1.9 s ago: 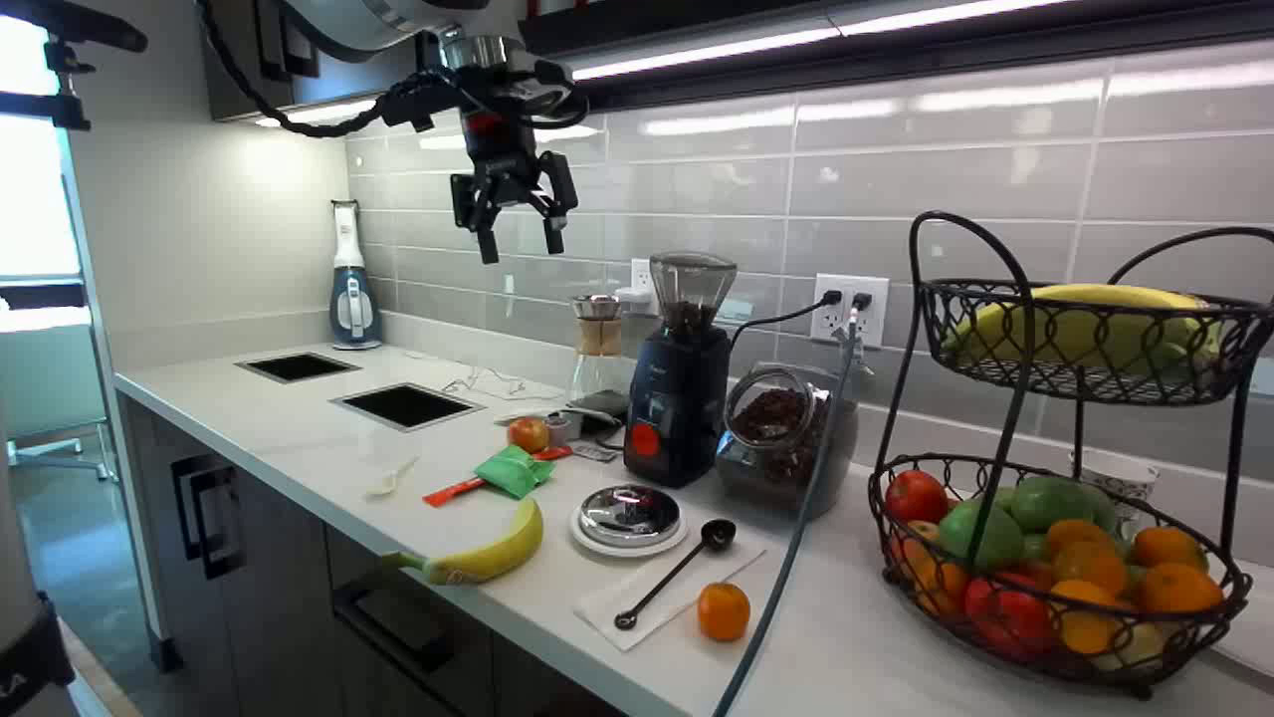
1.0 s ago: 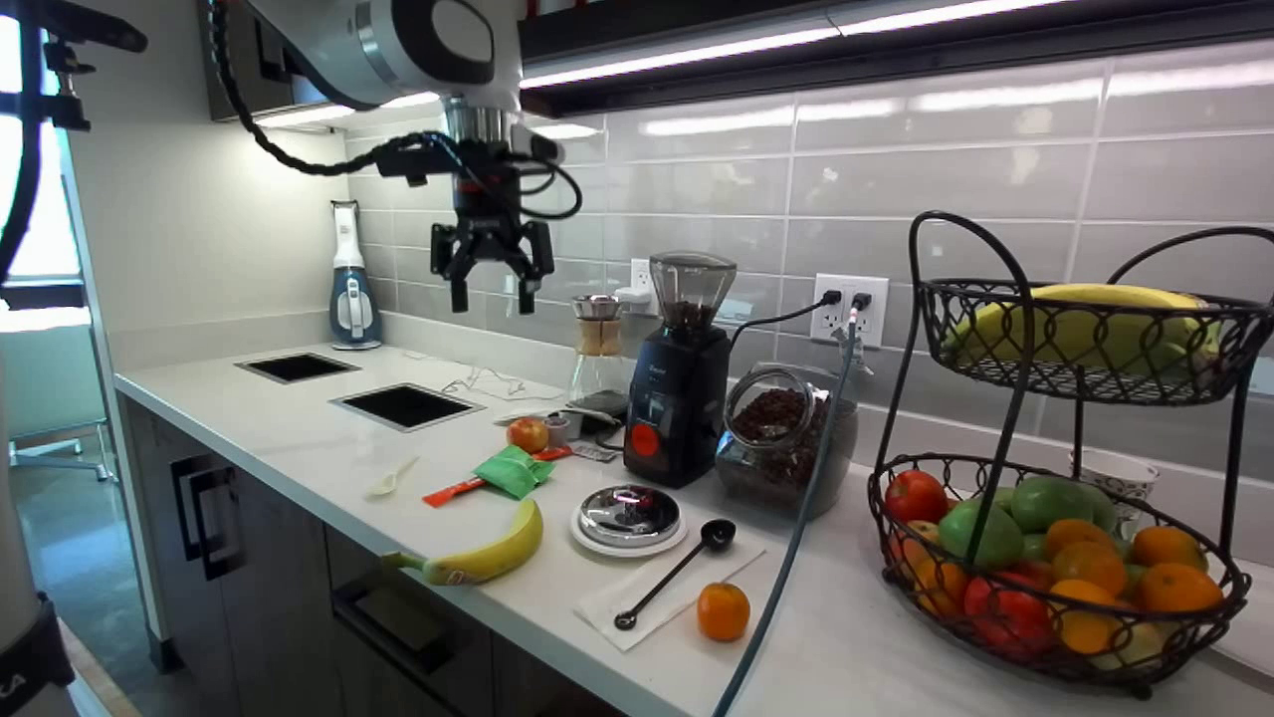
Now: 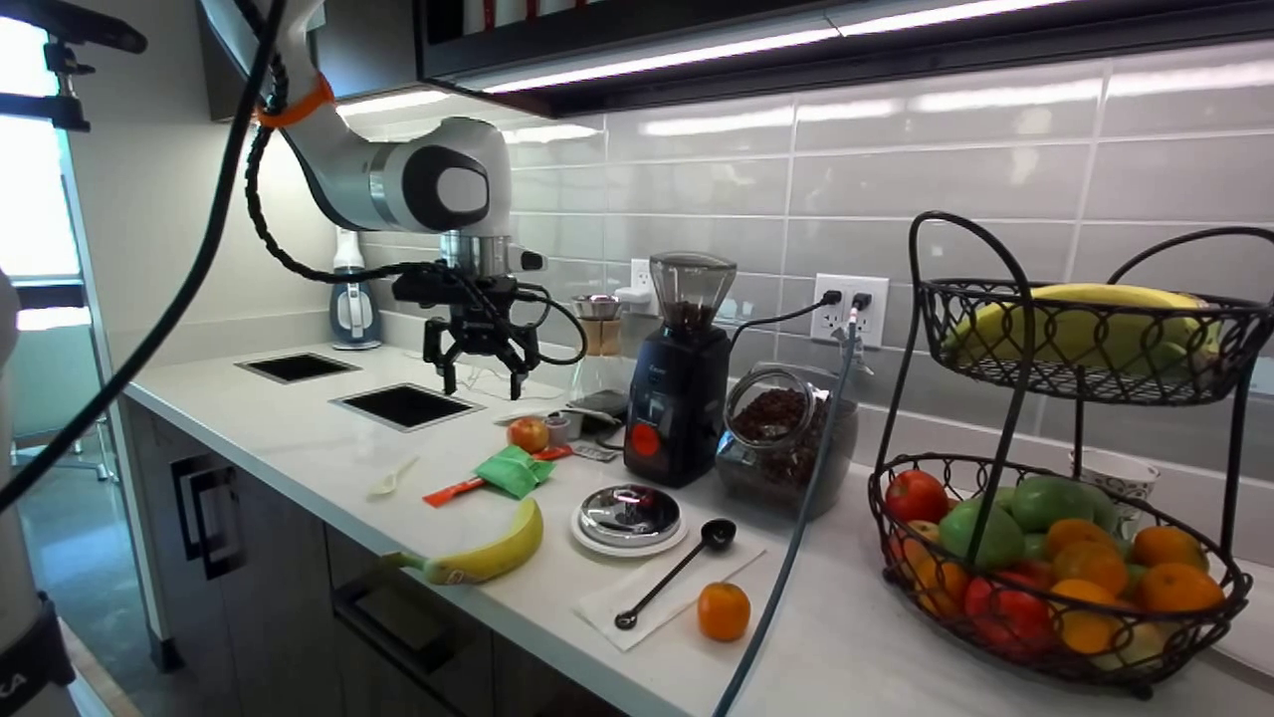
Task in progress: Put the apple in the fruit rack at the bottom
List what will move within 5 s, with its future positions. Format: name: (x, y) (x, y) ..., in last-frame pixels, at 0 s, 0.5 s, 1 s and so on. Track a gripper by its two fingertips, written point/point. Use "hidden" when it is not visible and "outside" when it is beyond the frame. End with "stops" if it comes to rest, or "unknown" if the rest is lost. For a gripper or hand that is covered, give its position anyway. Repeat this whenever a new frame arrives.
red-yellow apple: (528, 434) (528, 434) (528, 434) (528, 434) (528, 434) (526, 433) (508, 422) (491, 410) (541, 384) (598, 367) (628, 363)
gripper: (515, 397)/(455, 393) (533, 408)/(481, 401) (528, 427)/(479, 416) (539, 434)/(493, 424) (542, 438)/(502, 429) (540, 436)/(506, 429) (523, 420)/(489, 413) (508, 411)/(471, 405) (546, 379)/(509, 374) (617, 362)/(581, 361) (625, 362)/(590, 361)

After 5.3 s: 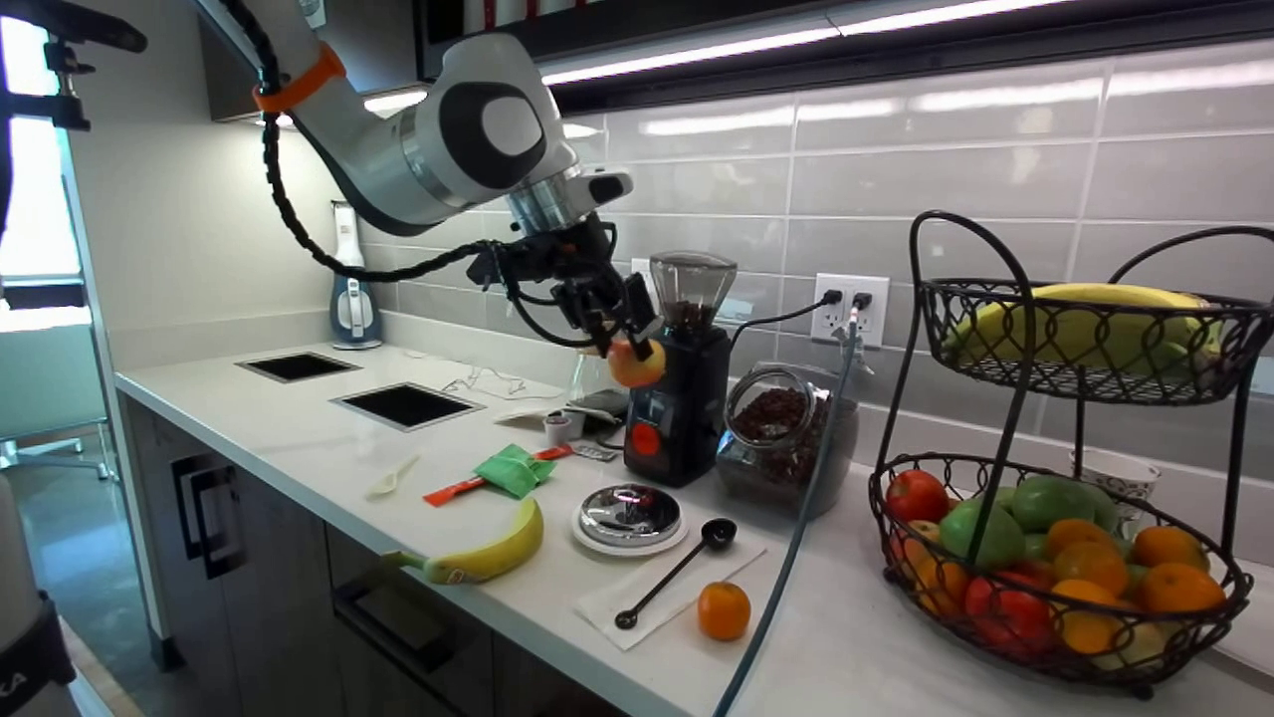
red-yellow apple: (637, 361) (753, 341) (841, 376) (874, 417) (884, 436) (904, 442) (911, 463) (910, 482) (918, 490) stops
gripper: (646, 356)/(612, 355) (762, 329)/(730, 328) (844, 364)/(821, 359) (879, 424)/(861, 399) (880, 443)/(858, 412) (918, 448)/(891, 417) (914, 469)/(886, 438) (914, 485)/(885, 453) (924, 495)/(894, 462) (942, 501)/(902, 457) (969, 495)/(924, 450)

